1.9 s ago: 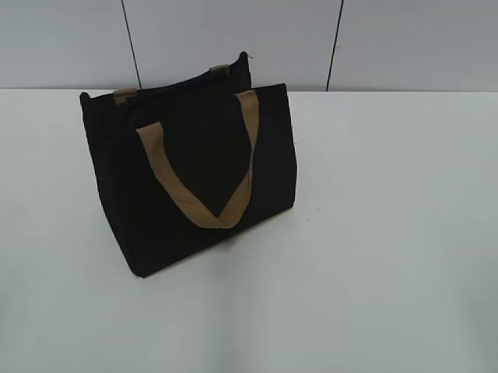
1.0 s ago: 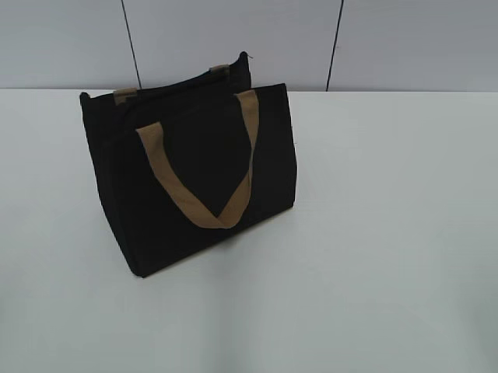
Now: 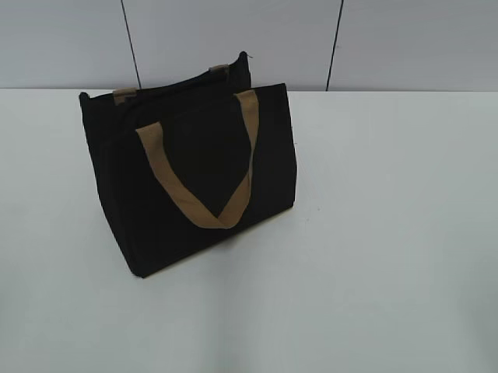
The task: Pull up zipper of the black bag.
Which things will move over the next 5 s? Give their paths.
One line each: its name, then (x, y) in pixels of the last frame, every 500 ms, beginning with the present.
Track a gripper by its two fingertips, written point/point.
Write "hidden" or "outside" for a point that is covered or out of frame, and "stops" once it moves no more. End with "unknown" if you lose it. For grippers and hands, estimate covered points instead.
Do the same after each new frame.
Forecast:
robot's left gripper: outside outside outside (35, 187)/(60, 211) (83, 196)/(102, 219) (111, 193)/(126, 215) (121, 192)/(135, 212) (127, 187)/(134, 198) (112, 171)/(113, 172) (74, 117)/(75, 119) (62, 102)/(63, 104)

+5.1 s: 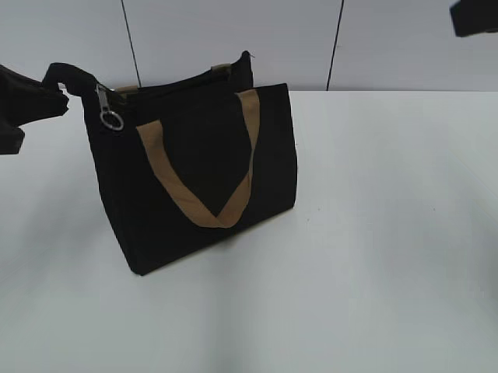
robot's left gripper: (62, 102)/(63, 103) (53, 92)/(54, 93) (52, 91)/(54, 92) (53, 91)/(54, 92) (52, 91)/(54, 92) (52, 91)/(54, 92) (53, 91)/(54, 92) (53, 91)/(54, 92) (53, 91)/(54, 93) (53, 91)/(54, 92) (40, 113)/(41, 115)
robot's right gripper: (465, 22)/(490, 18) (218, 37)/(241, 28) (130, 107)/(147, 90) (107, 101)/(127, 87) (98, 135)/(116, 119) (99, 120)/(118, 104) (102, 116)/(120, 100) (105, 129)/(123, 114) (107, 121)/(119, 112) (114, 119)/(116, 117) (120, 120)/(120, 120)

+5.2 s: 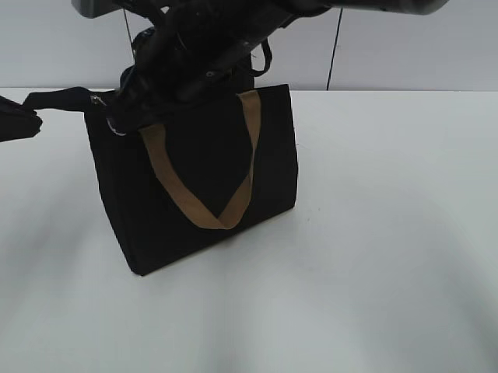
robot's left gripper: (34, 122)/(35, 124) (33, 141)/(34, 142) (27, 151)/(28, 152) (26, 151)/(27, 152) (29, 143)/(34, 148) (20, 120)/(57, 134) outside outside outside outside outside
robot's right gripper: (126, 121)/(126, 121) (138, 104)/(138, 104) (177, 90)/(177, 90) (274, 64)/(274, 64) (290, 64)/(297, 61) (301, 37)/(325, 25) (422, 21)/(455, 0) outside outside outside outside

